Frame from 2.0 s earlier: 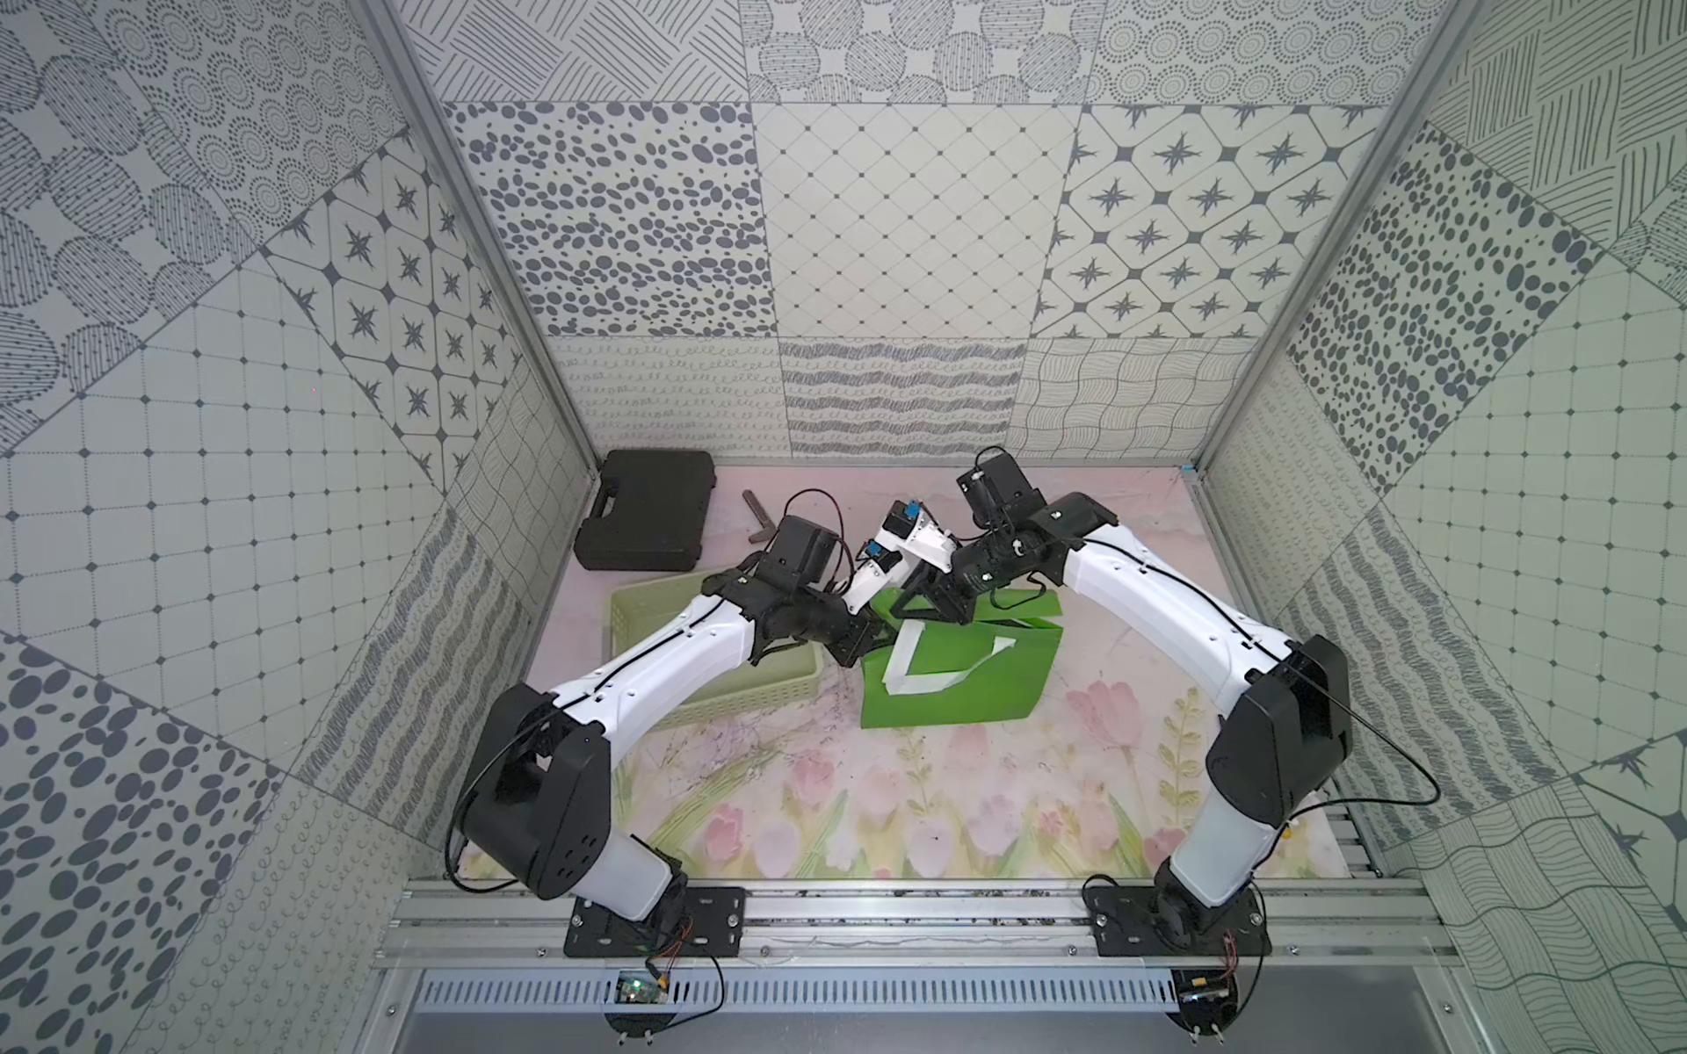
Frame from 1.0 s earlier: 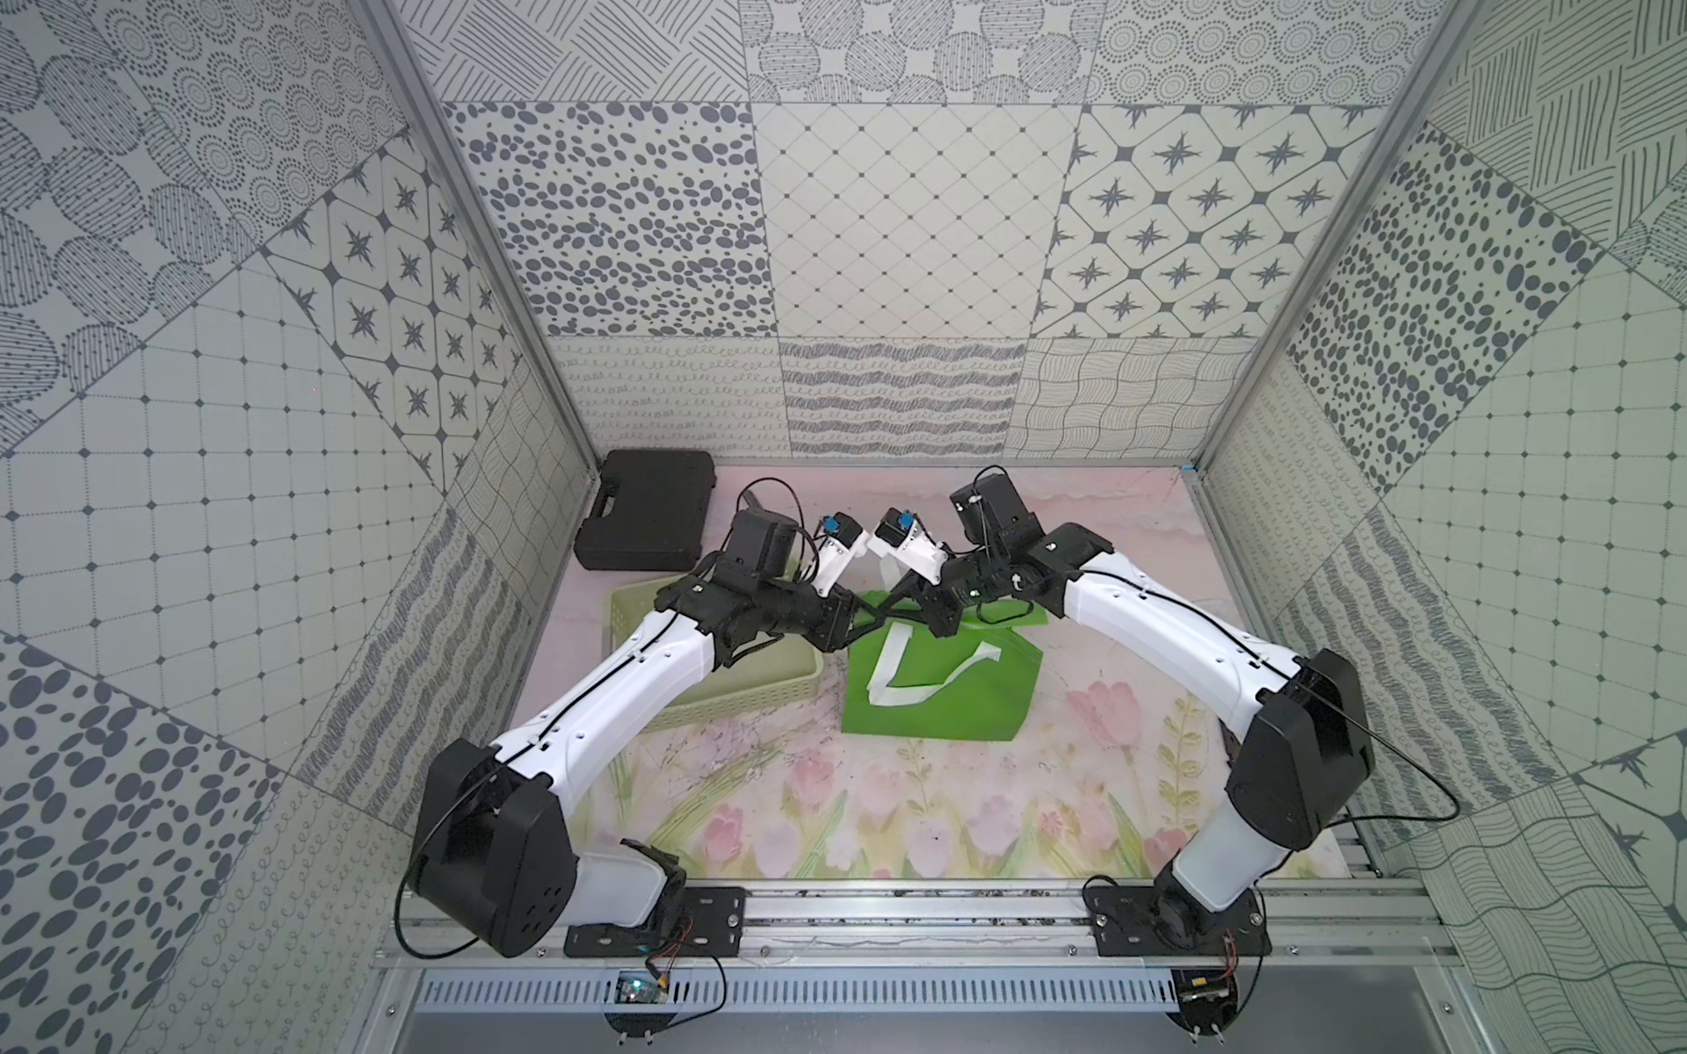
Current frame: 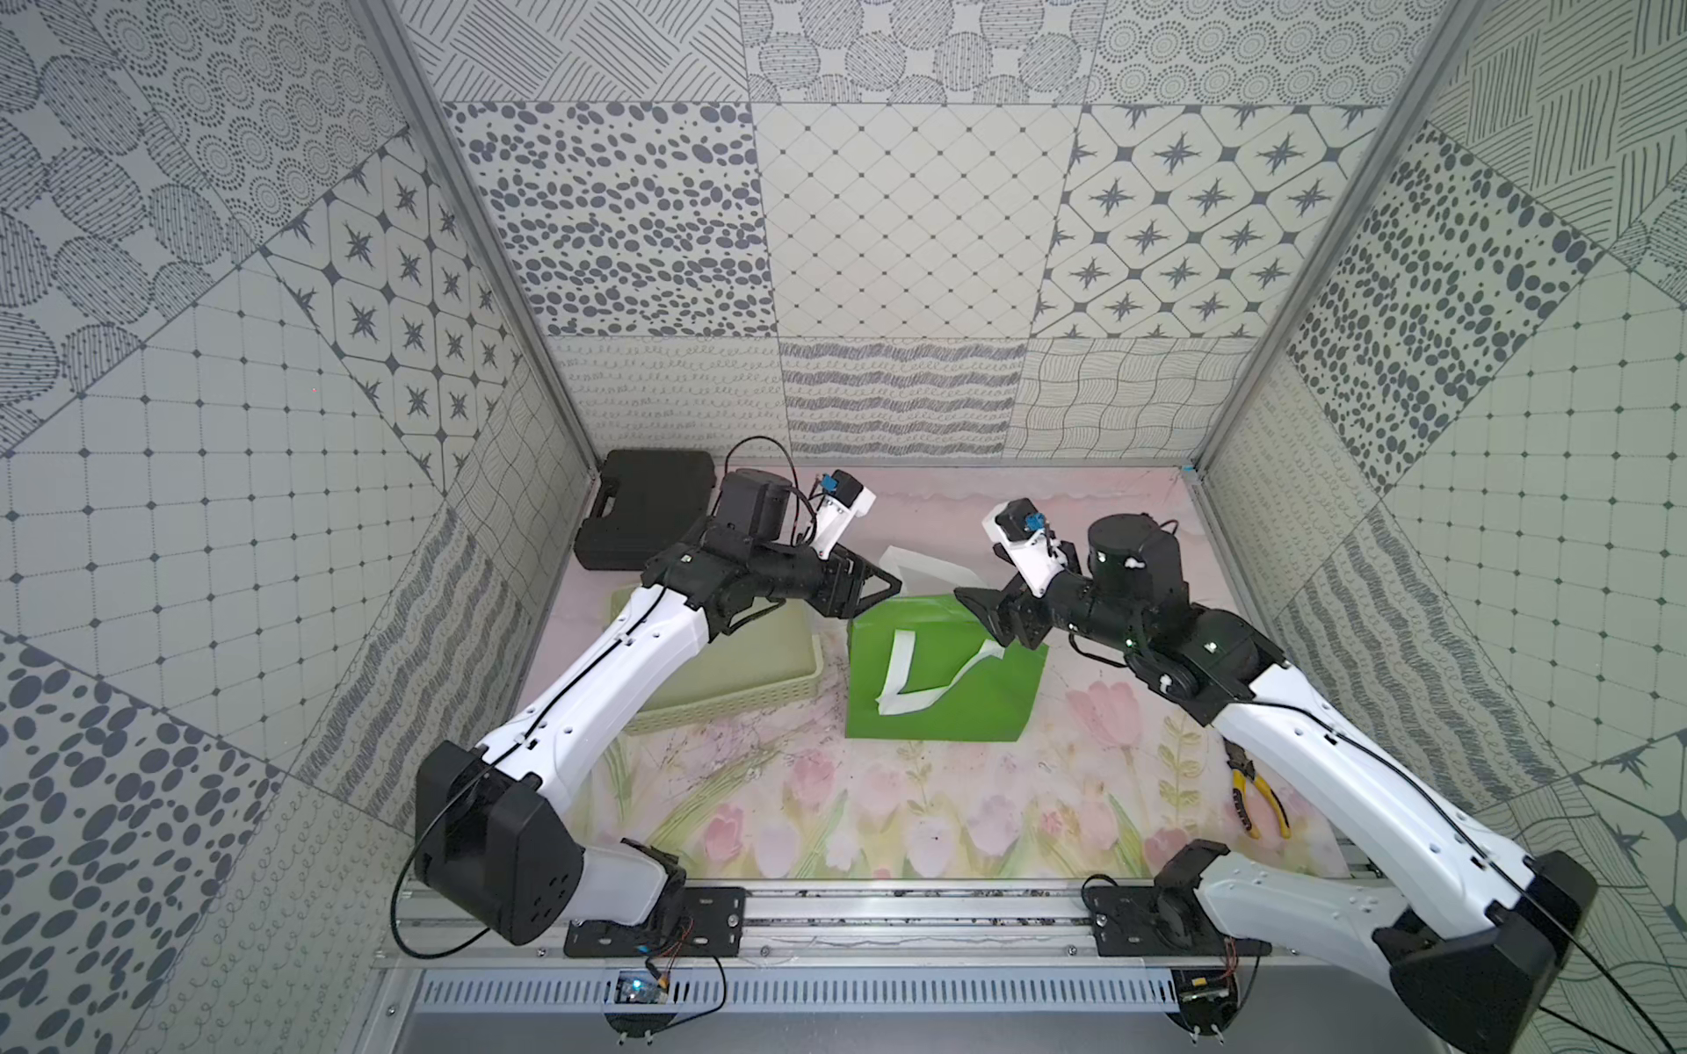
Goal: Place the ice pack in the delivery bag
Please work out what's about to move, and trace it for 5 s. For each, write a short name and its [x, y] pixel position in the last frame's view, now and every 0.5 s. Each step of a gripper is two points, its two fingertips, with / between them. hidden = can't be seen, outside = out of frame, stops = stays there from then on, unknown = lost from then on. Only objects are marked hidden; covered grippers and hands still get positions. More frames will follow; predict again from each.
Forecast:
left gripper: [902, 580]/[888, 601] [958, 586]/[946, 599] [991, 598]/[981, 604] [988, 610]/[978, 615] [982, 613]/[974, 618] [977, 616]/[969, 621] [972, 615]/[964, 620] [983, 603]/[974, 609] [1004, 595]/[993, 600] [1017, 598]/[1007, 603] [994, 607]/[984, 612]
right gripper: [954, 596]/[981, 627] [977, 624]/[997, 652] [993, 632]/[1006, 654] [999, 617]/[1006, 633] [1003, 613]/[1011, 628] [1004, 610]/[1012, 626] [1015, 607]/[1025, 624] stops

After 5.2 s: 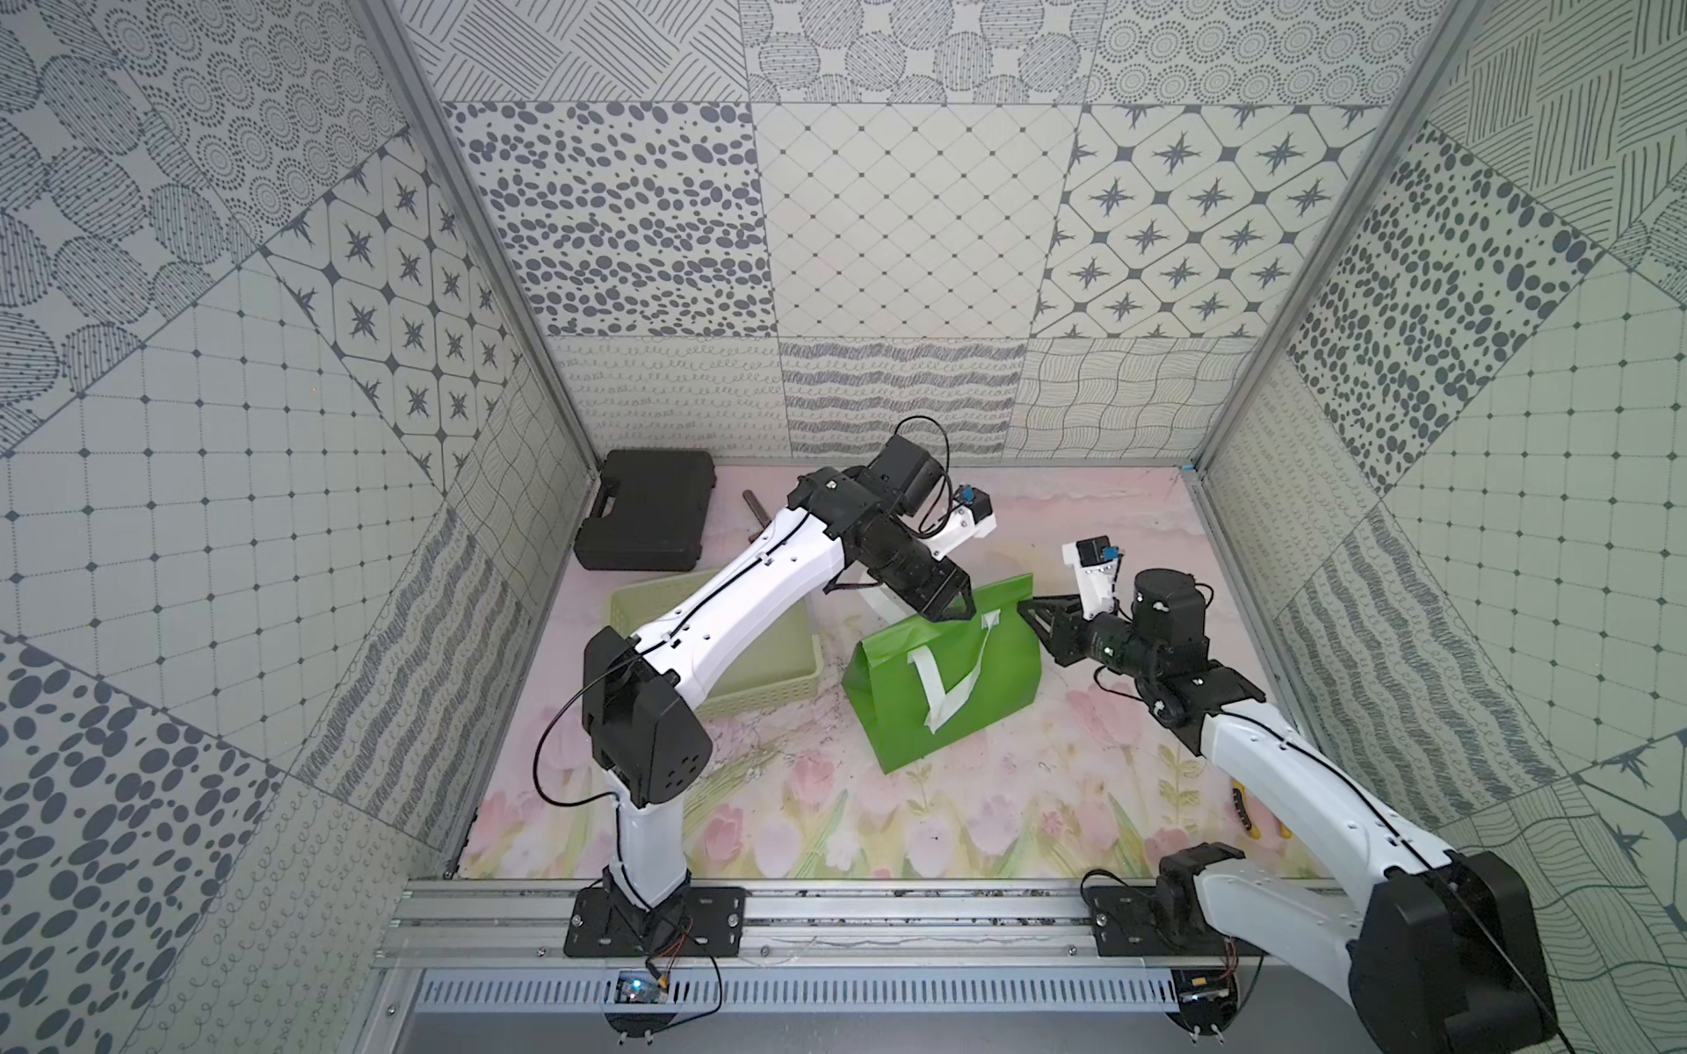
green delivery bag: [944, 675] [944, 677] [941, 677] [941, 677] [941, 677] [941, 680] [950, 677] [1006, 627] [1095, 553] [1144, 527] [1144, 524]
left gripper: [975, 614]/[965, 619] [938, 635]/[928, 640] [933, 635]/[923, 643] [931, 614]/[915, 630] [902, 614]/[880, 643] [888, 614]/[867, 646] [886, 617]/[864, 648] [883, 617]/[861, 647] [881, 618]/[859, 648] [878, 622]/[857, 653] [846, 603]/[833, 638]
right gripper: [1017, 601]/[1028, 619] [1015, 603]/[1025, 619] [1015, 601]/[1025, 619] [1023, 540]/[996, 569] [944, 567]/[933, 603] [931, 606]/[925, 632] [936, 615]/[936, 631] [994, 570]/[997, 584] [1089, 497]/[1095, 513] [1136, 461]/[1136, 480] [1131, 477]/[1128, 516]

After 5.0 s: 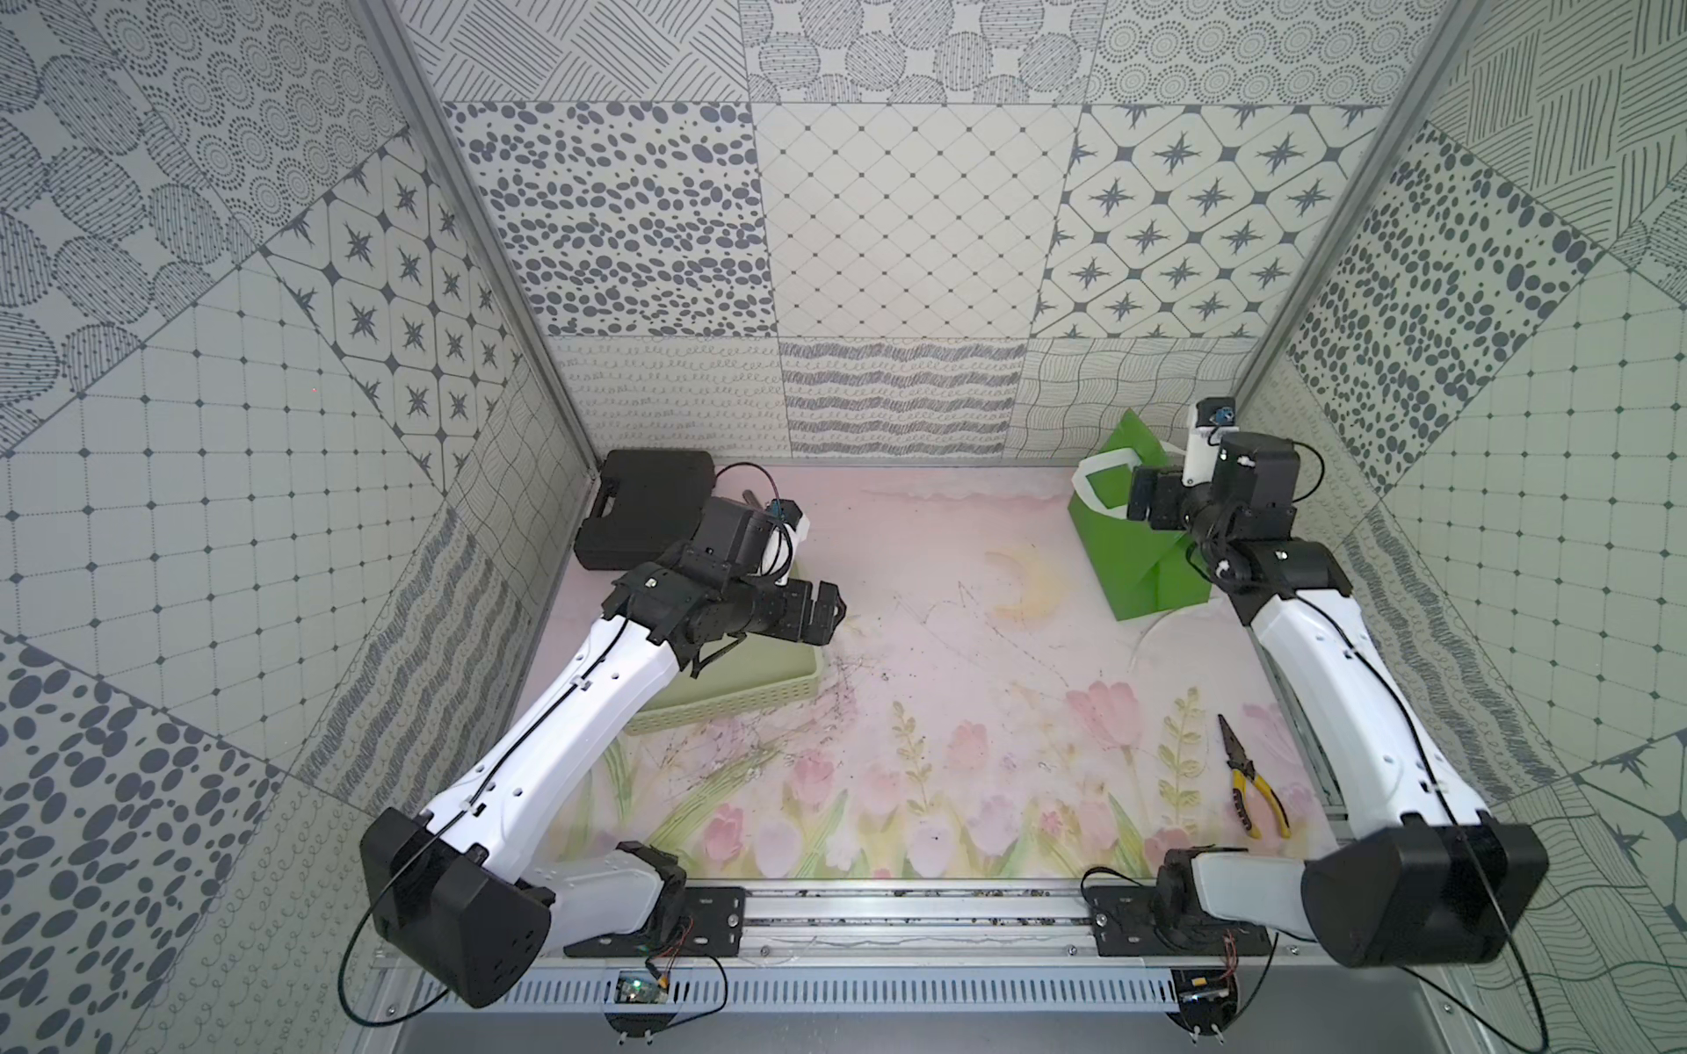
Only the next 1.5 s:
left gripper: [846, 603]/[833, 638] [762, 653]/[762, 693] [764, 644]/[764, 687] [756, 627]/[756, 669]
right gripper: [1131, 477]/[1128, 516] [1089, 632]/[1086, 672] [1073, 608]/[1070, 648] [1073, 601]/[1070, 640]

